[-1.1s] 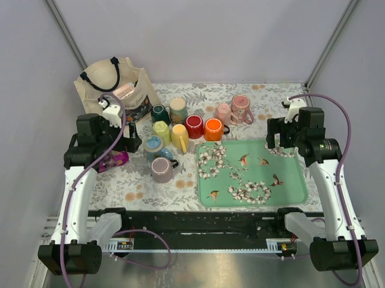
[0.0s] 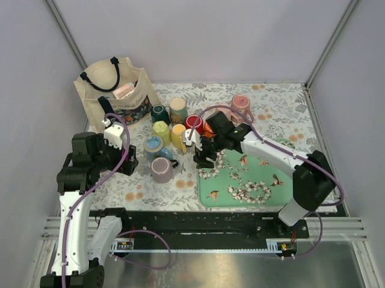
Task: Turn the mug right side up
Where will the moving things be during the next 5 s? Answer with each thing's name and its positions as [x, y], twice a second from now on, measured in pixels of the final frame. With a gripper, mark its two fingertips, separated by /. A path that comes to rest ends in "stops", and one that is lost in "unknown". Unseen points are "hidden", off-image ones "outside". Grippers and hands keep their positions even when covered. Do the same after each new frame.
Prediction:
mauve mug: [162, 170] [163, 172] [164, 174] [165, 176] [166, 178] [166, 178] [165, 175] [164, 173] [162, 170] [163, 170] [175, 168]
robot's left gripper: [117, 154]/[138, 162] [115, 155]/[136, 162] [112, 157]/[134, 162] [113, 156]/[135, 161] [113, 156]/[135, 160] [113, 156]/[134, 160] [111, 155]/[133, 158] [110, 154]/[132, 157] [111, 154]/[133, 156] [111, 154]/[133, 157] [118, 151]/[138, 158]
robot's right gripper: [197, 167]/[196, 153] [180, 167]/[176, 154] [172, 166]/[168, 154] [184, 181]/[181, 171] [185, 184]/[184, 171] [172, 188]/[179, 173] [169, 184]/[180, 170] [177, 173]/[187, 158] [178, 180]/[182, 168] [179, 177]/[180, 172] [196, 185]/[197, 182]

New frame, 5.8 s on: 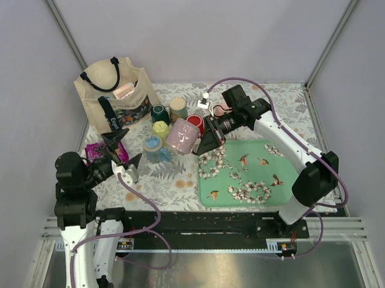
mauve mug: [183, 136] [181, 133] [182, 130] [182, 145] [176, 173] [181, 165] [185, 157] [188, 159] [184, 156] [177, 149] [188, 151]
robot's left gripper: [130, 129]/[142, 152] [152, 118]/[161, 144] [172, 123]/[177, 137] [168, 128]/[169, 129] [170, 163]/[171, 164] [177, 156]/[178, 157] [178, 150]/[181, 152] [178, 143]/[186, 146] [181, 150]/[181, 150] [172, 145]/[173, 146] [170, 142]/[171, 143]
robot's right gripper: [197, 153]/[197, 153] [195, 151]/[194, 151] [194, 150]/[194, 150] [196, 144]/[194, 146] [210, 137]/[218, 119] [206, 167]/[206, 149] [200, 156]/[200, 154] [204, 162]/[204, 160] [197, 159]/[198, 154] [190, 158]/[193, 144] [187, 149]/[188, 146]

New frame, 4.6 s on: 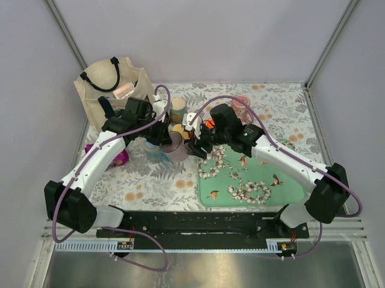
mauve mug: [175, 147] [193, 153] [210, 159] [212, 162] [214, 162] [214, 162] [214, 162] [213, 161] [212, 158] [210, 154] [209, 152]
robot's left gripper: [171, 142]/[172, 142] [167, 137]/[176, 142] [160, 131]/[174, 138] [158, 131]/[172, 140] [156, 132]/[171, 141] [148, 128]/[163, 134] [148, 125]/[162, 131] [148, 126]/[162, 132] [147, 131]/[161, 137] stops
robot's right gripper: [188, 153]/[190, 140] [189, 150]/[190, 147] [223, 162]/[224, 159] [224, 164]/[225, 161] [229, 167]/[231, 157] [222, 173]/[223, 160] [215, 171]/[214, 162] [216, 168]/[215, 167] [212, 161]/[212, 160] [214, 158]/[213, 157] [216, 156]/[212, 150]

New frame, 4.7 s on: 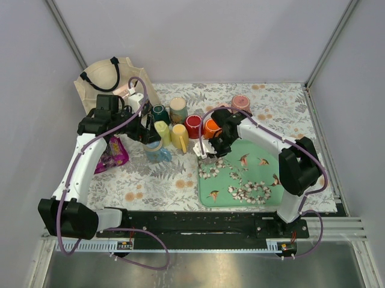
orange mug: [214, 129] [214, 129] [214, 129] [214, 129] [214, 129] [214, 129] [213, 128] [214, 129] [215, 129] [208, 115] [198, 107]
robot's left gripper: [147, 131]/[161, 138] [147, 131]/[161, 137] [141, 121]/[155, 131] [141, 123]/[155, 133] [141, 127]/[155, 137] [139, 129]/[153, 140] [139, 130]/[153, 141] [139, 130]/[153, 141] [140, 131]/[153, 141] [155, 126]/[167, 141] [166, 112]/[178, 133]
robot's right gripper: [214, 157]/[214, 156] [217, 151]/[213, 143] [222, 125]/[225, 117] [222, 130]/[224, 123] [224, 132]/[225, 127] [224, 135]/[225, 126] [223, 132]/[224, 122] [225, 138]/[225, 131] [224, 134]/[224, 132] [224, 113]/[225, 111] [209, 117]/[209, 116]

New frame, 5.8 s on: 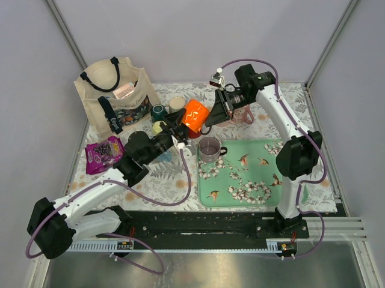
orange mug: [195, 116] [196, 116] [193, 119] [191, 126] [191, 145] [195, 144] [212, 140] [244, 144] [242, 150] [243, 154] [242, 156]
robot's left gripper: [186, 110]/[191, 119] [188, 110]/[188, 110] [183, 113]/[183, 113] [180, 119]/[181, 120] [185, 136]/[185, 137] [186, 136]/[187, 137] [179, 122]/[191, 136] [175, 119]/[188, 136] [175, 120]/[187, 137] [174, 126]/[186, 143] [169, 126]/[181, 143]
robot's right gripper: [205, 125]/[205, 125] [205, 124]/[206, 126] [202, 126]/[202, 127] [205, 116]/[207, 116] [216, 154]/[215, 132] [205, 143]/[205, 140] [229, 136]/[230, 133] [254, 150]/[255, 148] [252, 153]/[253, 150] [253, 159]/[254, 154] [256, 163]/[260, 153]

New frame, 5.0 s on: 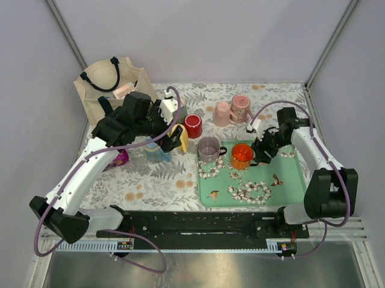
orange mug: [242, 156] [242, 156] [242, 156] [241, 154] [238, 148] [235, 146] stops
robot's left gripper: [168, 126]/[181, 143] [167, 125]/[181, 142] [160, 122]/[175, 137] [155, 120]/[170, 134] [155, 119]/[171, 132] [156, 119]/[171, 133] [157, 120]/[171, 134] [156, 118]/[171, 133] [152, 121]/[166, 137] stops
robot's right gripper: [256, 161]/[260, 151] [248, 145]/[257, 141] [248, 148]/[254, 146] [248, 147]/[249, 147] [245, 140]/[245, 139] [239, 139]/[242, 137] [235, 119]/[241, 113] [231, 115]/[238, 108] [229, 115]/[236, 106] [228, 116]/[234, 109] [229, 116]/[232, 113]

